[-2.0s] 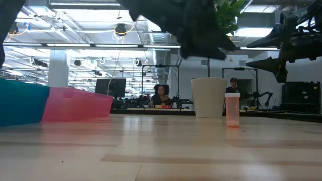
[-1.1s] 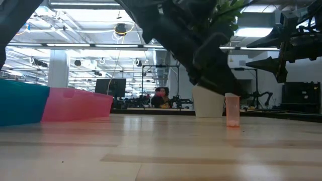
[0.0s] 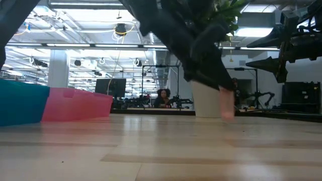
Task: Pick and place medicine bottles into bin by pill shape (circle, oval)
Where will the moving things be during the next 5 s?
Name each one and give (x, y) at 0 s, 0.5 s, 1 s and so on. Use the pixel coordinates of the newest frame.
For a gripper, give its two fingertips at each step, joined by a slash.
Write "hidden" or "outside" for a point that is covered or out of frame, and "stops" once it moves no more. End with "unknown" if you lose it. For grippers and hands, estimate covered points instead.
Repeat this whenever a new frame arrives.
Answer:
orange pill bottle with white cap: (227, 104) (161, 39) hidden hidden hidden hidden hidden hidden hidden hidden hidden
robot's left gripper: (231, 92)/(235, 90) (172, 31)/(174, 27) outside outside outside/(0, 56) outside outside outside outside (3, 15)/outside outside
robot's right gripper: (247, 48)/(247, 63) (247, 48)/(247, 63) (247, 48)/(247, 63) (247, 47)/(247, 63) (247, 47)/(247, 63) (247, 47)/(247, 63) (247, 47)/(247, 63) (247, 47)/(247, 63) (247, 47)/(247, 63) (247, 47)/(247, 63) (248, 37)/(246, 54)

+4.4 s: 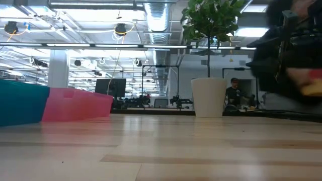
robot's right gripper: (247, 47)/(247, 63) (247, 44)/(247, 61) (252, 22)/(247, 39) (250, 33)/(246, 49) (250, 34)/(246, 49) (250, 29)/(246, 44) (250, 39)/(245, 51) (249, 45)/(245, 56) (249, 52)/(245, 61) stops

